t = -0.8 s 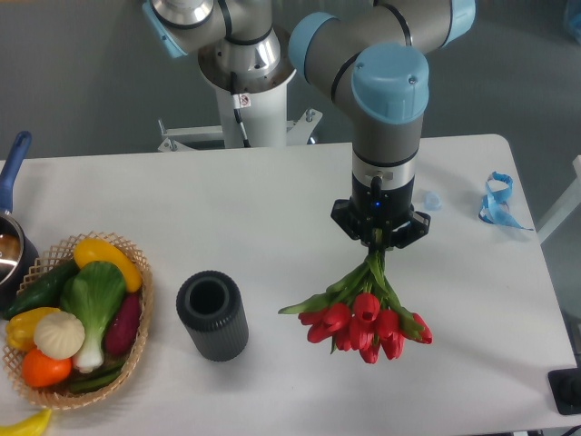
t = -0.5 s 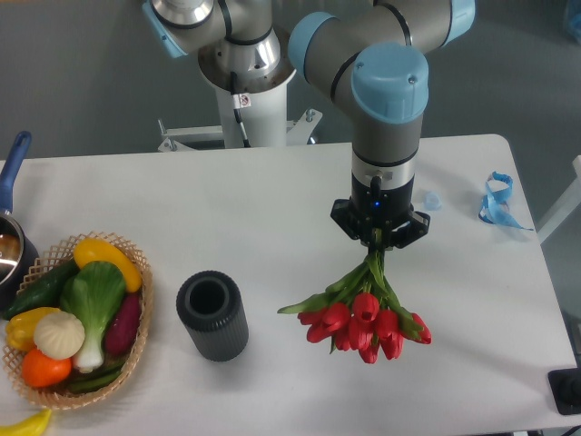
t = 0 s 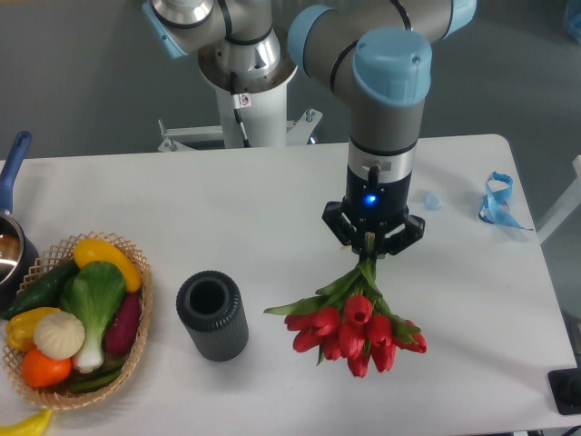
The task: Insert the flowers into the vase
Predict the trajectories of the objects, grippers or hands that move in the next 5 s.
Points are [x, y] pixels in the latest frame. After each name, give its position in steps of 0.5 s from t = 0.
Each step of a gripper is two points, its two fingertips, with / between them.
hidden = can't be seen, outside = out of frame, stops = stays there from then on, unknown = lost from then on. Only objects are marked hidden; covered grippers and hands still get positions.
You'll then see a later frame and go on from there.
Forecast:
red tulip bouquet: [356, 318] [310, 320] [263, 322] [216, 313] [141, 302] [183, 265] [214, 238] [190, 238] [186, 239] [187, 248] [188, 261]
gripper: [369, 261]/[369, 261] [332, 302]/[332, 302] [267, 311]/[267, 311] [237, 319]/[237, 319] [178, 317]/[178, 317] [207, 268]/[207, 268] [217, 276]/[217, 276] [196, 287]/[196, 287] [180, 276]/[180, 276] [187, 285]/[187, 285] [192, 297]/[187, 290]

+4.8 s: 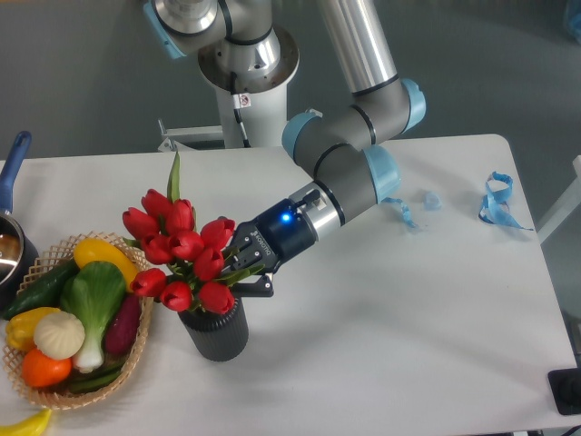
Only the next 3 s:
red tulip bouquet: [187, 254] [191, 273] [188, 279] [180, 272] stops
gripper: [190, 293]/[188, 291] [202, 309]/[185, 281] [239, 312]/[205, 265] [271, 301]/[233, 257] [303, 284]/[259, 244] [381, 280]/[329, 249] [445, 282]/[389, 266]

